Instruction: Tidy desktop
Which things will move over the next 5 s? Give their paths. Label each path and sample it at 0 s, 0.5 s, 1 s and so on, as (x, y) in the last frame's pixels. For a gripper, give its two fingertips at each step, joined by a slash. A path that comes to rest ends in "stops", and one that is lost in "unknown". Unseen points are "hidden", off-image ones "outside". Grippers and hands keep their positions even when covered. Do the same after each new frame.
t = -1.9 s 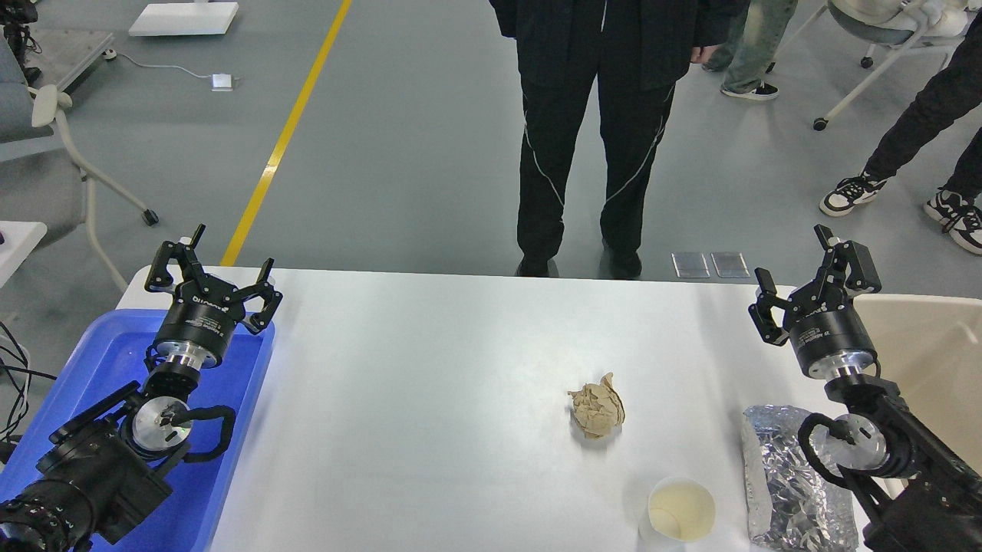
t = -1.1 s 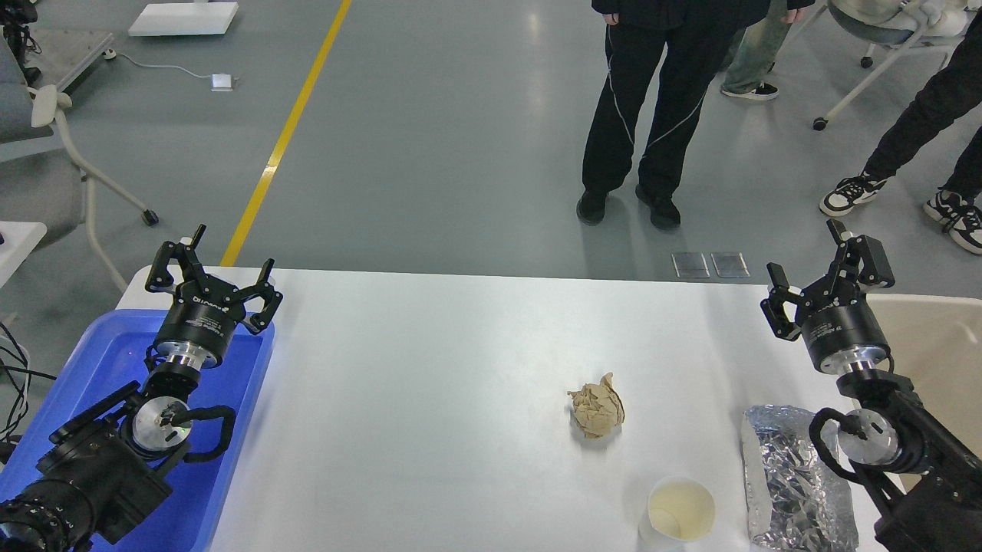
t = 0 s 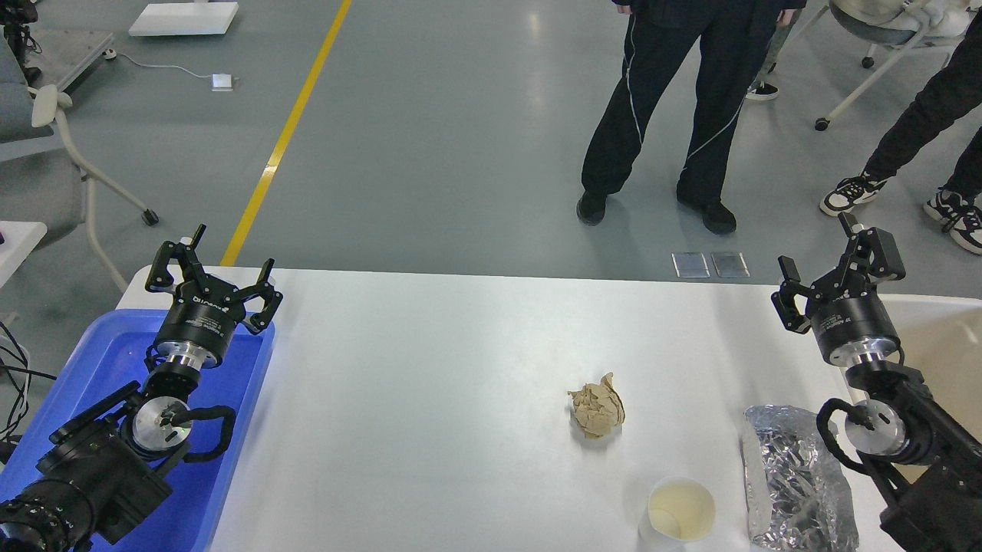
white paper cup: (677, 517) (677, 517) (677, 517) (677, 517) (677, 517) (677, 517) (677, 517) (677, 517) (663, 511) (656, 463) (658, 326)
robot's right gripper: (856, 214)/(798, 252) (917, 207)/(852, 246) (852, 131)/(830, 185) (779, 342)/(823, 329) (790, 517)/(824, 476) (732, 482)/(778, 467) (677, 483)/(721, 471) (650, 498)/(683, 486) (665, 489)/(665, 489) (664, 444)/(664, 444) (669, 313)/(669, 313)

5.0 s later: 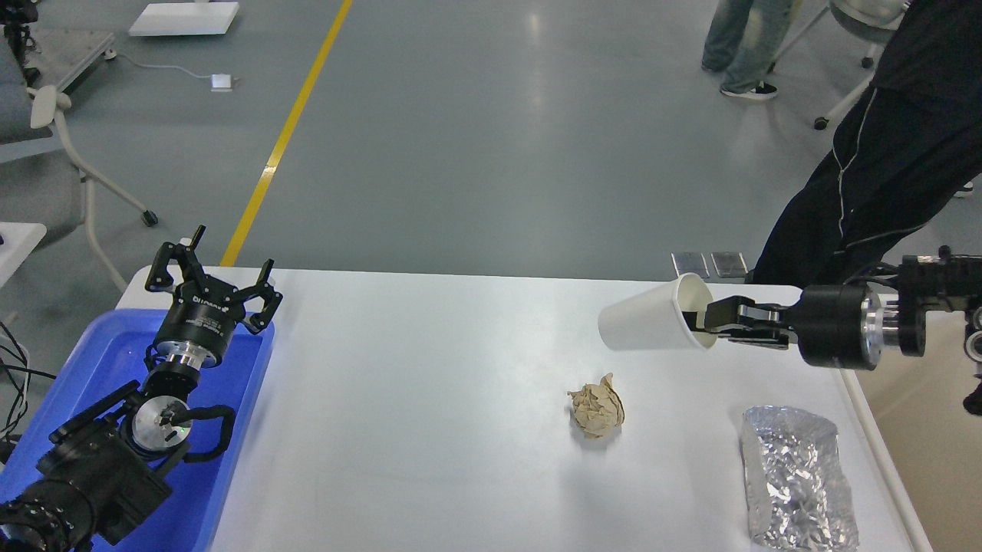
white paper cup: (658, 317) (725, 200) (910, 197) (971, 210) hidden (973, 386) hidden hidden hidden hidden hidden
robot's right gripper: (670, 302)/(670, 302) (712, 184)/(712, 184) (949, 167)/(949, 167) outside outside outside outside (946, 333)/(975, 387) (930, 241)/(923, 298) (905, 147)/(879, 207) (798, 98)/(773, 159)

